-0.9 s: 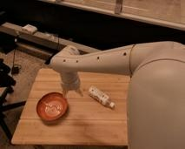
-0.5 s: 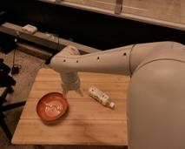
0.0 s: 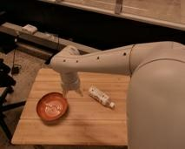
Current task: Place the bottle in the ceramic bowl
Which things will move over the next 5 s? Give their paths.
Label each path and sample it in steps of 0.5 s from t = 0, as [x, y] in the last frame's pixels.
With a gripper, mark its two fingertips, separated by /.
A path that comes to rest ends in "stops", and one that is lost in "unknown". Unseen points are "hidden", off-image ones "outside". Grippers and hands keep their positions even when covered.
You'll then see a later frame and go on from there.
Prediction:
small bottle with white label: [101, 97] [101, 97] [101, 97] [101, 97] [101, 97] [101, 97] [101, 97] [101, 97] [101, 98] [100, 101] [96, 103]
robot's right gripper: [65, 99]/[83, 97] [65, 99]/[83, 97] [66, 98]/[84, 97] [65, 98]/[83, 97] [74, 96]/[90, 94] [82, 94]/[97, 90] [87, 92]/[101, 88] [89, 93]/[102, 89] [89, 98]/[102, 93] [89, 100]/[102, 96] [88, 102]/[97, 98]

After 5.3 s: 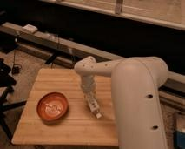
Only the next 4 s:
small bottle with white label: [92, 104] [86, 100] [76, 98] [67, 100] [60, 102] [55, 104] [55, 105] stops
robot's right gripper: [87, 102]/[92, 100] [84, 95]/[85, 94] [71, 93]/[72, 92] [62, 97]/[63, 97] [54, 99]/[55, 98] [46, 105]/[54, 98] [42, 109]/[56, 96] stops

